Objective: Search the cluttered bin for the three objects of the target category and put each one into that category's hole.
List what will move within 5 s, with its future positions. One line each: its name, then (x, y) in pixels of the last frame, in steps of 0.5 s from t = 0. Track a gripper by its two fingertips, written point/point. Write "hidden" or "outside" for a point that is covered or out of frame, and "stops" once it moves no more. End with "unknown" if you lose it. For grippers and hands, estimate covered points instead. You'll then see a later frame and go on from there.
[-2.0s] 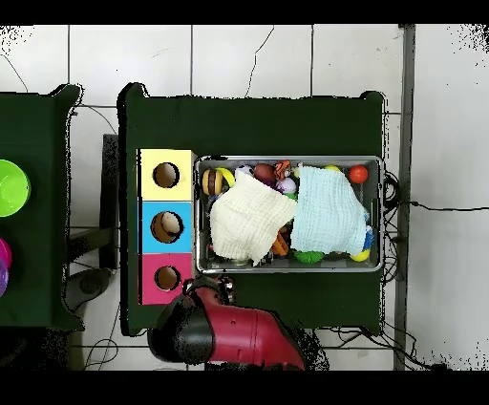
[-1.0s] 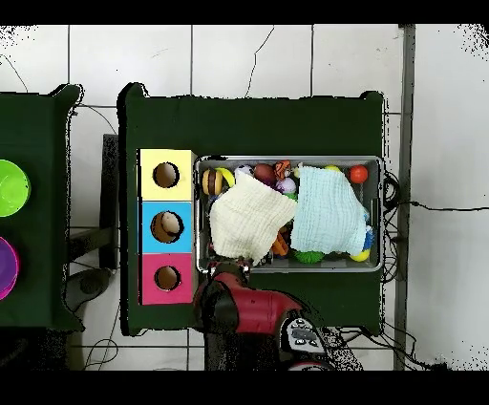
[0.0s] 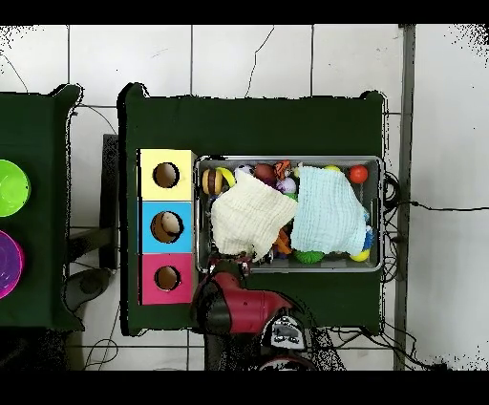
gripper: (230, 253)/(243, 252) (221, 246)/(235, 245) (210, 235)/(224, 233) (211, 227)/(225, 225) (213, 212)/(219, 211) (224, 205)/(224, 205) (249, 211)/(264, 209) (238, 195)/(253, 193) (220, 204)/(234, 201) (216, 220)/(229, 217) (224, 205)/(226, 205)

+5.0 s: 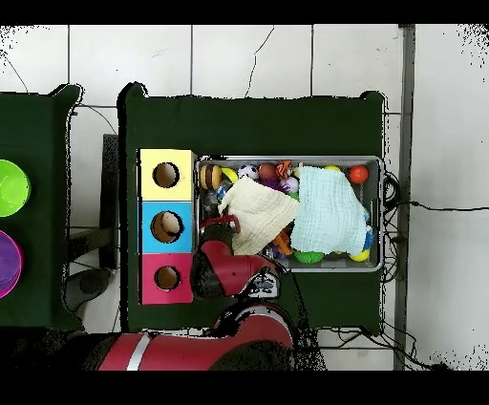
cream cloth: (255, 216) (258, 223) (295, 232) (309, 238) (310, 244) stops
gripper: (224, 205)/(226, 205) (243, 229)/(243, 229) (310, 255)/(310, 255) (316, 254)/(331, 250) (258, 251)/(273, 247) (215, 240)/(229, 235) (209, 226)/(223, 221) (214, 228)/(227, 224) (212, 222)/(226, 218) (217, 217)/(230, 214) (221, 211)/(234, 208)

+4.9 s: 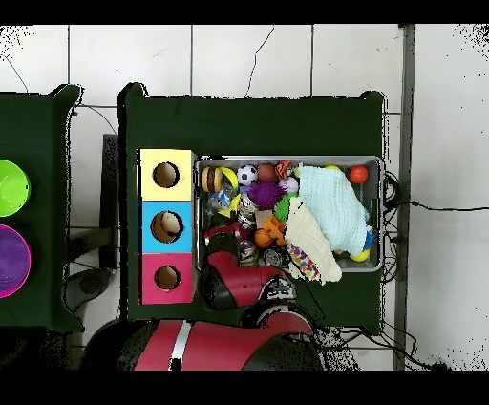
crushed clear plastic bottle: (220, 199) (220, 197) (220, 199) (218, 199) (219, 198) (220, 212) (222, 247) (210, 258) (183, 263) (163, 258) (158, 248)
crushed silver can: (248, 204) (248, 203) (247, 205) (247, 204) (247, 203) (247, 214) (252, 230) (244, 216) (234, 206) stops
gripper: (220, 213)/(233, 210) (221, 209)/(234, 206) (218, 207)/(231, 204) (214, 201)/(228, 198) (221, 198)/(226, 197) (221, 207)/(226, 205) (222, 254)/(228, 253) (217, 264)/(221, 263) (177, 271)/(182, 270) (151, 274)/(156, 274) (161, 247)/(161, 247)

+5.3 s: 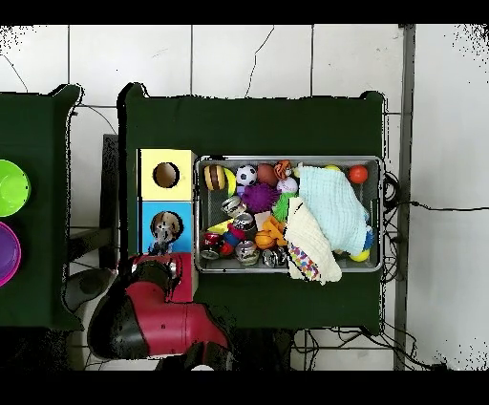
crushed clear plastic bottle: (164, 238) (166, 232) (165, 231) (162, 239) (158, 251) (159, 254) (157, 269) stops
gripper: (167, 241)/(167, 241) (171, 233)/(171, 233) (165, 229)/(181, 229) (163, 241)/(179, 241) (163, 258)/(181, 259) (163, 240)/(180, 240) (146, 295)/(163, 293) (150, 323)/(168, 321) (154, 291)/(171, 293) (155, 323)/(171, 323) (167, 318)/(182, 318)

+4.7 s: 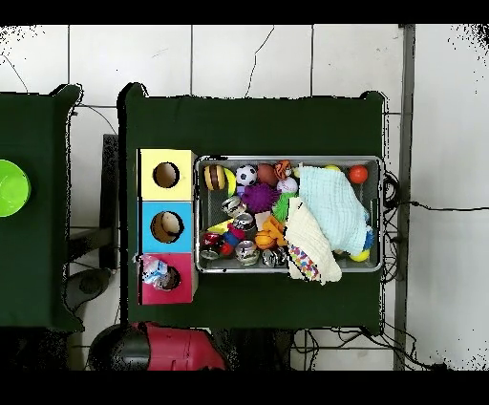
crushed clear plastic bottle: (157, 272) (157, 272) (157, 272) (157, 272) (157, 272) (155, 270) (168, 254) (171, 242) (171, 235) (170, 234) (169, 230)
gripper: (156, 330)/(172, 330) (172, 307)/(186, 308) (164, 313)/(178, 313) (147, 324)/(162, 323) (150, 313)/(165, 313) (153, 283)/(169, 284) (170, 257)/(186, 259) (178, 240)/(194, 242) (178, 236)/(194, 238) (173, 241)/(190, 243) (159, 270)/(177, 271)

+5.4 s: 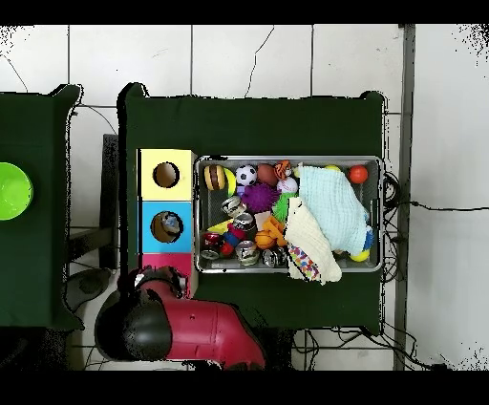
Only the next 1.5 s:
gripper: (158, 266)/(176, 267) (188, 267)/(205, 267) (271, 257)/(288, 258) (288, 254)/(305, 252)

